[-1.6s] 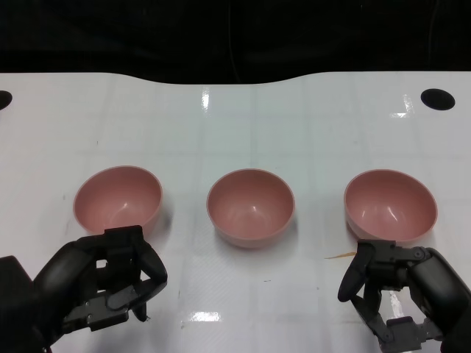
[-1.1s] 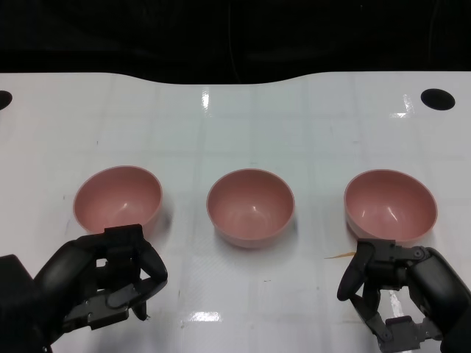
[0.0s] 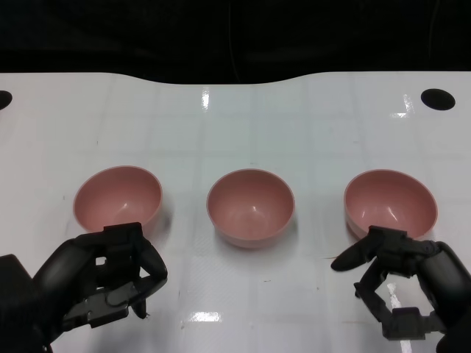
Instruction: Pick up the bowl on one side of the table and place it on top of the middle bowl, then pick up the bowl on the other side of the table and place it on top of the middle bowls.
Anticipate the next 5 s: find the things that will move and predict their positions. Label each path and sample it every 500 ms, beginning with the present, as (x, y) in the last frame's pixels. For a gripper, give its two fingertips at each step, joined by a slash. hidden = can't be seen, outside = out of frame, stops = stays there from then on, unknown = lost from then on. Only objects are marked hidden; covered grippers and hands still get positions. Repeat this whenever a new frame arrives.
pink bowl: (390, 210) (390, 210) (390, 210) (390, 210) (390, 210) (395, 206) (396, 201) (392, 186) (369, 170) (325, 162) (294, 169)
right gripper: (356, 285)/(333, 267) (358, 272)/(344, 221) (363, 266)/(352, 195) (371, 269)/(355, 199) (376, 263)/(361, 197) (376, 264)/(361, 210) (378, 247)/(370, 213) (377, 229)/(379, 201) (359, 216)/(361, 188) (326, 210)/(322, 181) (297, 219)/(292, 192)

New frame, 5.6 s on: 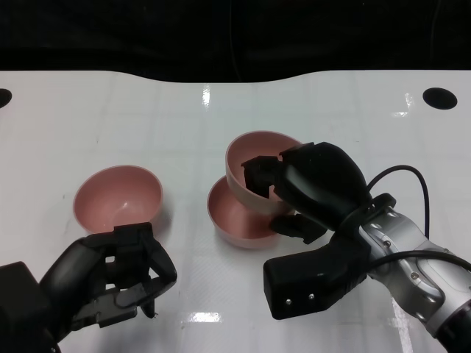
pink bowl: (270, 173) (263, 175) (258, 188) (247, 193) (236, 198) (238, 201) stops
pink bowl: (251, 208) (251, 208) (251, 208) (246, 208) (239, 209) stops
left gripper: (171, 281)/(173, 278) (172, 280)/(174, 277) (172, 280)/(174, 277) (172, 280)/(175, 277) (173, 280)/(175, 277) (173, 281)/(175, 278) (173, 282)/(175, 279) (174, 280)/(176, 277) (172, 279)/(175, 277) (172, 277)/(173, 274) (162, 272)/(164, 269)
right gripper: (269, 224)/(265, 197) (261, 227)/(257, 199) (259, 234)/(252, 204) (254, 236)/(238, 206) (247, 237)/(221, 205) (249, 243)/(221, 203) (257, 249)/(226, 198) (272, 253)/(241, 188) (297, 272)/(266, 198) (316, 288)/(288, 223) (330, 285)/(305, 256)

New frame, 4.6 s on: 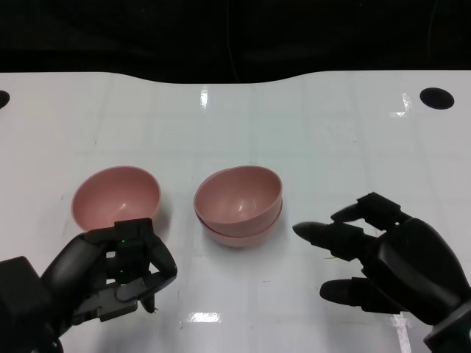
pink bowl: (118, 205) (118, 205) (118, 205) (118, 205) (118, 205) (118, 205) (116, 205) (109, 204) (111, 197) (111, 182) (118, 158)
left gripper: (171, 276)/(173, 273) (160, 271)/(161, 268) (151, 265)/(158, 234) (142, 260)/(155, 200) (121, 263)/(146, 184) (114, 265)/(143, 197) (108, 264)/(139, 211) (110, 254)/(129, 222) (122, 242)/(126, 216) (126, 224)/(124, 196) (129, 205)/(127, 174)
right gripper: (320, 291)/(293, 228) (332, 283)/(308, 263) (343, 284)/(323, 276) (353, 285)/(338, 290) (358, 286)/(346, 299) (357, 286)/(345, 300) (355, 288)/(343, 300) (353, 293)/(341, 305) stops

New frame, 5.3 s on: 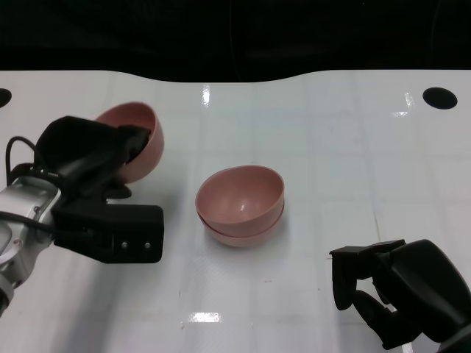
pink bowl: (123, 143) (148, 123) (176, 122) (205, 135) (220, 154) (229, 174) (238, 185) (240, 192) (239, 195) stops
left gripper: (131, 193)/(129, 161) (150, 177)/(147, 143) (174, 177)/(173, 142) (198, 188)/(200, 152) (210, 205)/(214, 169) (217, 222)/(223, 187) (225, 227)/(234, 198) (225, 230)/(254, 200) (218, 232)/(259, 192) (208, 232)/(249, 179) (199, 232)/(240, 167)

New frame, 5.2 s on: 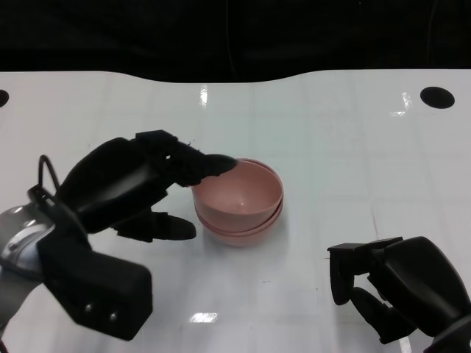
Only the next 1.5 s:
left gripper: (196, 232)/(236, 162) (178, 245)/(206, 216) (159, 260)/(178, 265) (144, 279)/(165, 290)

